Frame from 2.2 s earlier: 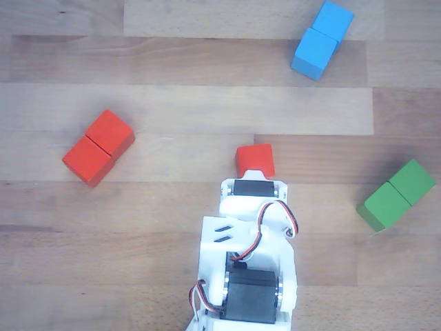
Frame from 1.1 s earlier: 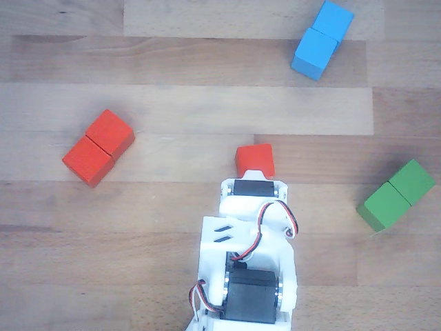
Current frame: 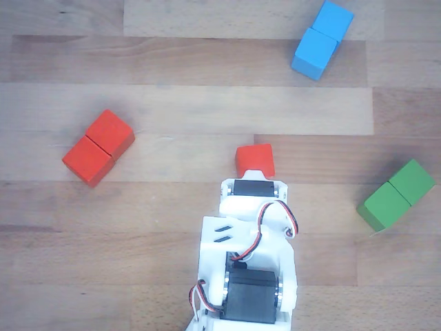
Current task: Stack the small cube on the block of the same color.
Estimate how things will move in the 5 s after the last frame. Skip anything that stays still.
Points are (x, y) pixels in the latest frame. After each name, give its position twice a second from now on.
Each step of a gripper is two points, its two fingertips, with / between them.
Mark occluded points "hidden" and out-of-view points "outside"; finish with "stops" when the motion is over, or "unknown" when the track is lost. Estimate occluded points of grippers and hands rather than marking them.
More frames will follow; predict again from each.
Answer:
white robot gripper: (252, 200)/(252, 208) (255, 192)/(254, 201) (269, 162)/(268, 171) (292, 117)/(291, 126) (281, 137)/(280, 146) (263, 148)/(264, 160) (261, 148)/(262, 169) (259, 146)/(261, 177) (257, 135)/(261, 179) (255, 133)/(260, 180) (254, 135)/(259, 182)

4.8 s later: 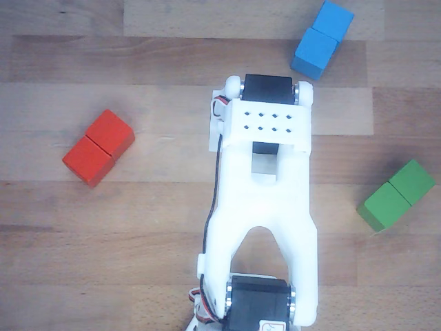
small red cube: hidden hidden hidden hidden hidden hidden hidden (205, 47) (80, 110) hidden hidden
white robot gripper: (254, 134)/(259, 181) (254, 137)/(258, 183) (254, 137)/(258, 183) (254, 141)/(258, 182) (254, 147)/(258, 181) (254, 148)/(258, 181) (254, 109)/(259, 143) (198, 33)/(211, 65) (67, 101)/(94, 123) (59, 126)/(88, 146) (73, 128)/(101, 148)

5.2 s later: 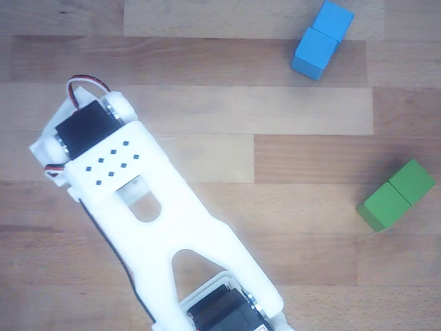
white robot gripper: (78, 129)/(105, 149) (86, 127)/(114, 146) (90, 127)/(118, 146) (87, 130)/(114, 149) (85, 132)/(113, 150) (71, 124)/(113, 150) (63, 111)/(118, 145) (95, 75)/(152, 117) (145, 89)/(186, 128) (198, 117)/(219, 151) (250, 145)/(252, 173)

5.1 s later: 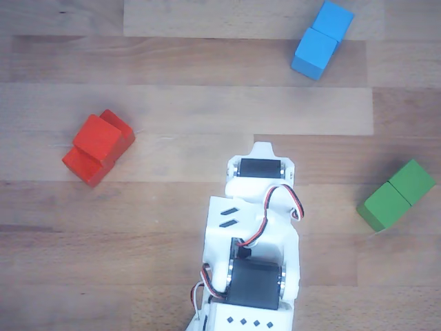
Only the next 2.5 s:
white robot gripper: (260, 150)/(258, 178) (257, 168)/(256, 189) (254, 185)/(253, 200) (252, 203)/(251, 210) stops

